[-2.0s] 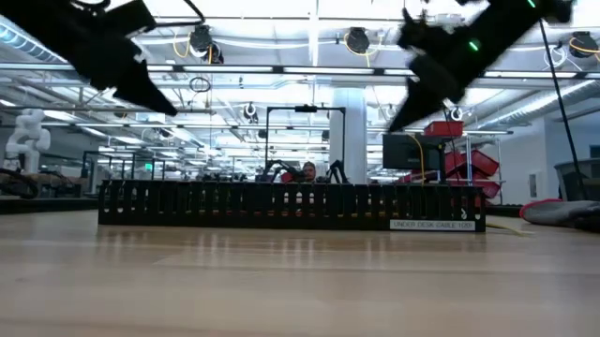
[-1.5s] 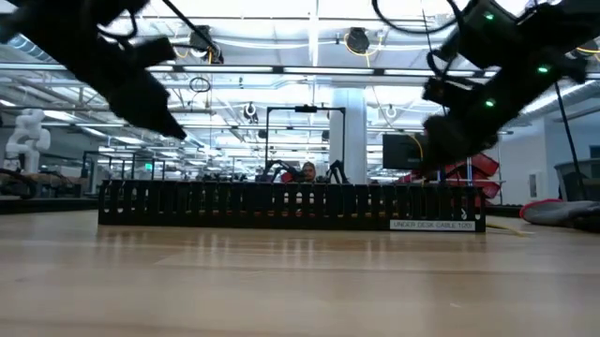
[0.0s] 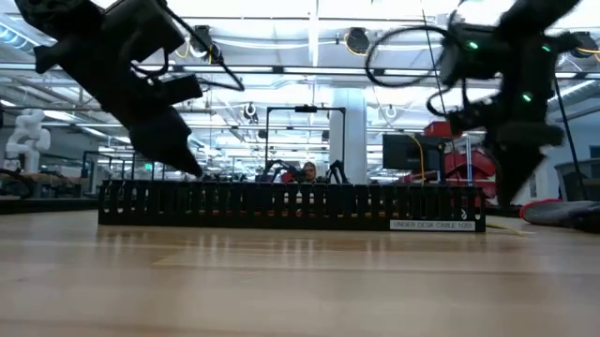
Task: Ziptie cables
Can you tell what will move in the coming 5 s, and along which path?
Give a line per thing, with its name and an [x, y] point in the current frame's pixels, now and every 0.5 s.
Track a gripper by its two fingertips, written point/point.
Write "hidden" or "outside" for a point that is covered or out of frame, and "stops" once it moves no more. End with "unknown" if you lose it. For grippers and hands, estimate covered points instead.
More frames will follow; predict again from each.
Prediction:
black slotted cable tray: [292, 205] [271, 205] [241, 204] [230, 204] stops
long black tray cover: hidden hidden hidden hidden hidden hidden hidden hidden hidden [354, 96] [407, 154]
yellow cable: [328, 215] [307, 215] [279, 215] [268, 214] stops
robot's left gripper: [196, 165]/[200, 172] [207, 157]/[210, 165] [205, 158]/[209, 165] [191, 147]/[192, 156] [171, 110]/[172, 111] [160, 121]/[161, 124] [160, 121]/[162, 124] [161, 121]/[162, 123] [161, 121]/[162, 123] [161, 118]/[162, 120] [174, 109]/[176, 117]
robot's right gripper: [500, 203]/[497, 201] [450, 225]/[449, 225] [431, 213]/[430, 212] [360, 160]/[360, 160] [326, 201]/[327, 200] [308, 191]/[309, 190] [332, 207]/[333, 206] [339, 222]/[339, 222] [356, 207]/[356, 207] [391, 96]/[391, 96] [421, 31]/[421, 31]

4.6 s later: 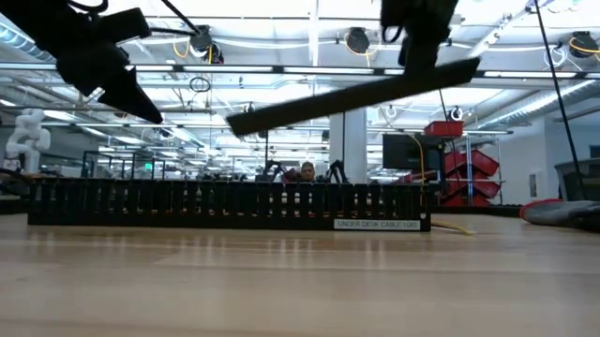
long black tray cover: [354, 96] [420, 169] [459, 213] [459, 213] [459, 213] [462, 213] [465, 214] [476, 164] [405, 78] [392, 72] [382, 81]
robot's left gripper: [160, 116]/[161, 120] [173, 116]/[175, 125] [179, 112]/[181, 118] [180, 113]/[181, 119] [180, 112]/[182, 117] [180, 112]/[182, 117] [180, 112]/[182, 117] [180, 111]/[182, 117] [186, 104]/[184, 111] [195, 80]/[181, 86] [212, 63]/[197, 72]
robot's right gripper: [403, 78]/[403, 78] [419, 30]/[419, 30] [387, 60]/[387, 60] [472, 181]/[464, 178] [486, 217]/[479, 207] [486, 224]/[482, 213] [482, 217]/[482, 217] [461, 171]/[461, 171] [457, 67]/[457, 67] [458, 48]/[458, 48] [450, 74]/[450, 74]

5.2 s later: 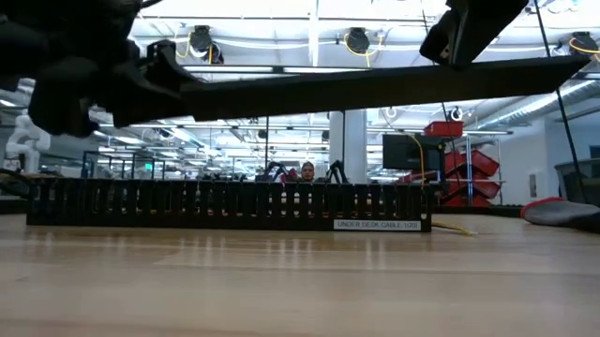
long black tray cover: [379, 88] [392, 98] [364, 85] [366, 76] [376, 73] [361, 73] [333, 68] [324, 95] [336, 85] [352, 75] [348, 83]
robot's left gripper: [214, 92]/[198, 106] [208, 97]/[190, 116] [206, 79]/[184, 98] [209, 62]/[204, 65] [213, 62]/[212, 63] [230, 52]/[230, 51] [251, 56]/[251, 55] [256, 63]/[256, 61] [264, 70]/[265, 66] [268, 53]/[268, 51] [269, 60]/[269, 58]
robot's right gripper: [454, 68]/[454, 68] [466, 75]/[466, 75] [438, 67]/[438, 67] [431, 60]/[431, 60] [431, 54]/[431, 54] outside/[373, 3] [376, 95]/[368, 75] [370, 94]/[366, 58] [374, 90]/[365, 48] [373, 93]/[362, 52] [356, 97]/[348, 58]

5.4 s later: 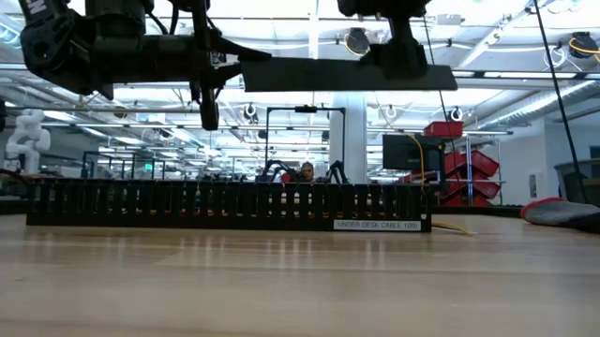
long black tray cover: [349, 76] [350, 71] [353, 67] [356, 65] [359, 65] [360, 73] [365, 78] [382, 87] [436, 106] [465, 119] [451, 125]
robot's left gripper: [270, 55]/[269, 53] [269, 51]/[269, 49] [268, 44]/[268, 42] [268, 45]/[268, 42] [268, 48]/[268, 45] [269, 56]/[269, 54] [269, 54]/[269, 50] [258, 17]/[256, 6] [259, 43]/[255, 43] [258, 66]/[253, 64] [250, 97]/[244, 97]
robot's right gripper: [357, 63]/[348, 17] [345, 76]/[339, 25] [346, 96]/[340, 51] [346, 89]/[345, 47] [344, 87]/[343, 51] [346, 93]/[343, 67] [347, 95]/[344, 70] [356, 101]/[354, 79] [408, 114]/[400, 111] [460, 142]/[447, 142] [424, 137]/[412, 136]

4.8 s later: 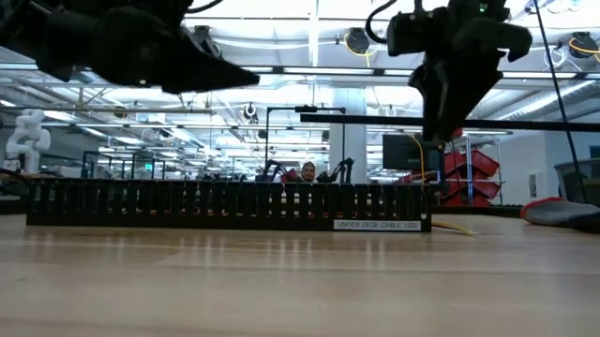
black slotted cable tray: [230, 204] [230, 204] [230, 204] [230, 204] [230, 204] [228, 204] [217, 204] [194, 203] [171, 203] [152, 202] [152, 202]
long black tray cover: [459, 124] [440, 126] [427, 129] [443, 132] [463, 132] [476, 123] [465, 120] [468, 133] [470, 145] [472, 156] [472, 158]
yellow cable: [268, 214] [268, 214] [268, 214] [268, 214] [268, 214] [266, 214] [254, 214] [229, 213] [203, 212] [182, 212] [182, 212]
robot's left gripper: [256, 75]/[251, 74] [240, 123]/[233, 122] [232, 140]/[225, 141] [223, 163]/[216, 164] [268, 122]/[256, 116] [328, 167]/[330, 169] [303, 222]/[306, 227] [228, 231]/[222, 237] [229, 198]/[221, 202] [235, 219]/[230, 225] [234, 219]/[229, 226]
robot's right gripper: [439, 138]/[427, 140] [407, 137]/[397, 135] [395, 137]/[385, 134] [409, 145]/[398, 141] [423, 149]/[411, 145] [437, 139]/[427, 135] [433, 132]/[425, 128] [440, 146]/[430, 143] [444, 150]/[429, 151] [444, 173]/[428, 172] [441, 172]/[429, 175]

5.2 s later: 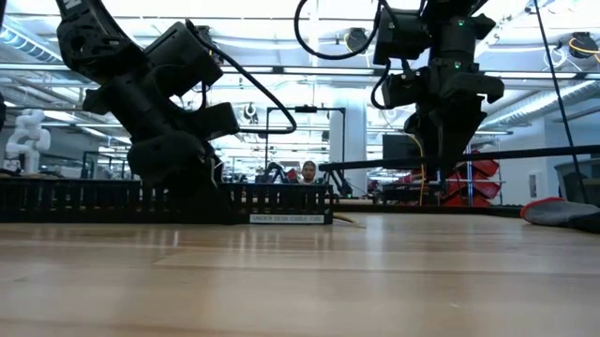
long black tray cover: [472, 157] [472, 179] [478, 183] [477, 178] [473, 179] [472, 182] [475, 181] [479, 180] [475, 180] [471, 185] [464, 178]
robot's right gripper: [442, 171]/[430, 175] [446, 192]/[433, 194] [452, 202]/[436, 203] [452, 186]/[435, 189] [450, 192]/[434, 197] [450, 194]/[435, 199] [453, 194]/[438, 199] [461, 194]/[445, 198] [452, 193]/[436, 199] [448, 196]/[432, 203] [434, 193]/[420, 198]

